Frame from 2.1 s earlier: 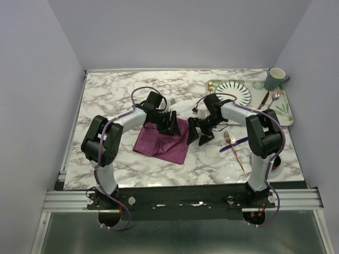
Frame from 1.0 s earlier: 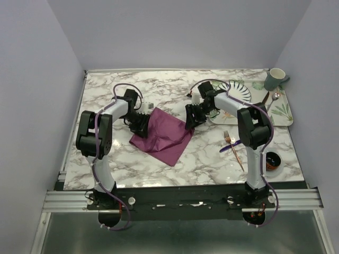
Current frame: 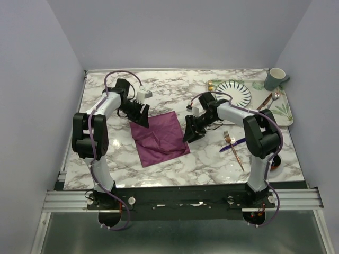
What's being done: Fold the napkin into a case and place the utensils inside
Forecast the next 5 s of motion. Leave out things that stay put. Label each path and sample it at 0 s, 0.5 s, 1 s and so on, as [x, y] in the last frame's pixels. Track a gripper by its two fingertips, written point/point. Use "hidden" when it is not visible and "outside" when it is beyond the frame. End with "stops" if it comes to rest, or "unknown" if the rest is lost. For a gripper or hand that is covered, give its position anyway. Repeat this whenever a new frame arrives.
robot's left gripper: [143, 123]/[149, 127] [144, 124]/[150, 127] [144, 126]/[150, 129] [144, 125]/[150, 128] [145, 126]/[151, 129] [147, 132]/[152, 135] [144, 145]/[147, 148] [138, 151]/[139, 158] [137, 154]/[137, 162] [143, 151]/[143, 160] [146, 153]/[146, 159]
robot's right gripper: [183, 141]/[188, 142] [183, 144]/[187, 146] [182, 144]/[186, 145] [182, 147]/[186, 148] stops

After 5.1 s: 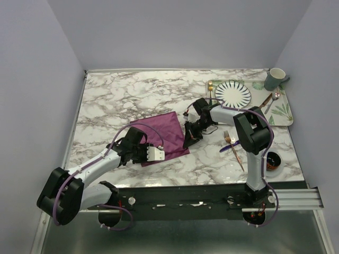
robot's left gripper: [146, 153]/[146, 158] [145, 151]/[145, 159] [145, 155]/[145, 155] [145, 155]/[145, 155] [144, 153]/[144, 158] [144, 155]/[144, 155] [145, 152]/[145, 152] [145, 155]/[145, 155] [146, 157]/[146, 158] [143, 150]/[144, 157] [139, 124]/[148, 132]
robot's right gripper: [183, 148]/[183, 148] [183, 148]/[183, 148] [183, 148]/[183, 148] [183, 147]/[183, 147] [183, 147]/[183, 147] [183, 147]/[183, 147] [183, 146]/[183, 146] [185, 146]/[185, 146] [185, 149]/[185, 149] [185, 150]/[188, 150] [178, 133]/[188, 132]

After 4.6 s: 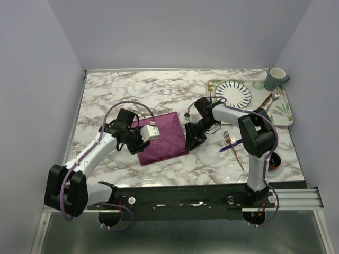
robot's left gripper: [142, 145]/[144, 151] [139, 120]/[149, 125] [148, 114]/[154, 110] [146, 120]/[150, 113] [145, 120]/[148, 113] [149, 115]/[151, 110] [147, 121]/[150, 114] [145, 120]/[150, 115] [147, 126]/[152, 122] [141, 130]/[145, 129] [144, 141]/[145, 143]
robot's right gripper: [186, 149]/[189, 150] [175, 125]/[184, 123] [159, 109]/[167, 111] [158, 115]/[165, 120] [162, 116]/[168, 122] [159, 115]/[166, 122] [161, 122]/[167, 130] [163, 125]/[171, 131] [170, 146]/[179, 151] [172, 140]/[181, 141] [183, 146]/[186, 146]

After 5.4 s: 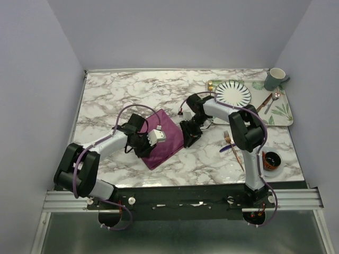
robot's left gripper: [148, 154]/[149, 156] [148, 155]/[148, 161] [151, 164]/[150, 171] [153, 164]/[153, 167] [156, 155]/[156, 155] [159, 119]/[159, 119] [160, 114]/[160, 114] [159, 114]/[159, 114] [158, 108]/[160, 114] [129, 76]/[143, 86] [134, 119]/[145, 122]
robot's right gripper: [185, 147]/[188, 146] [184, 142]/[188, 141] [182, 141]/[186, 140] [182, 141]/[186, 140] [182, 140]/[187, 140] [187, 136]/[191, 136] [187, 137]/[192, 137] [187, 137]/[192, 137] [187, 138]/[192, 138] [182, 110]/[190, 104] [172, 116]/[178, 112]

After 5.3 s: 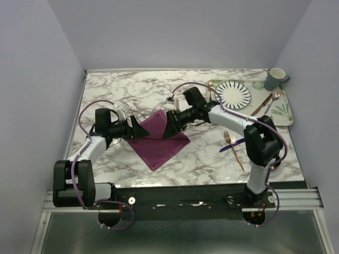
robot's left gripper: [142, 134]/[150, 133] [145, 133]/[151, 129] [144, 132]/[148, 127] [143, 132]/[146, 127] [146, 129]/[150, 125] [146, 133]/[150, 128] [144, 134]/[149, 131] [148, 118]/[149, 118] [151, 137]/[151, 137] [152, 138]/[152, 138] [151, 144]/[151, 144]
robot's right gripper: [163, 138]/[169, 135] [158, 137]/[164, 137] [164, 135]/[170, 138] [169, 135]/[175, 138] [162, 138]/[167, 139] [169, 138]/[175, 142] [172, 138]/[178, 140] [181, 136]/[187, 135] [186, 138]/[193, 138] [184, 139]/[188, 140] [186, 140]/[186, 140]

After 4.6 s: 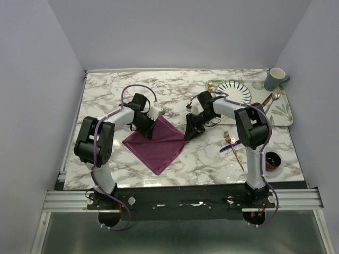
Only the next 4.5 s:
purple napkin: [157, 143] [157, 145] [158, 146] [158, 147] [158, 147] [158, 144] [163, 83] [162, 109] [161, 128] [159, 135]
robot's left gripper: [151, 138]/[151, 138] [150, 146]/[151, 147] [140, 112]/[146, 117] [146, 118]/[151, 122] [150, 121]/[151, 122] [150, 118]/[150, 118] [145, 70]/[145, 70] [144, 122]/[144, 122] [144, 145]/[144, 145] [142, 144]/[140, 152]
robot's right gripper: [184, 139]/[187, 140] [186, 139]/[186, 139] [186, 137]/[186, 137] [187, 137]/[187, 137] [186, 137]/[186, 137] [186, 133]/[186, 133] [186, 84]/[186, 84] [186, 126]/[186, 126] [183, 143]/[183, 143] [187, 159]/[186, 143]

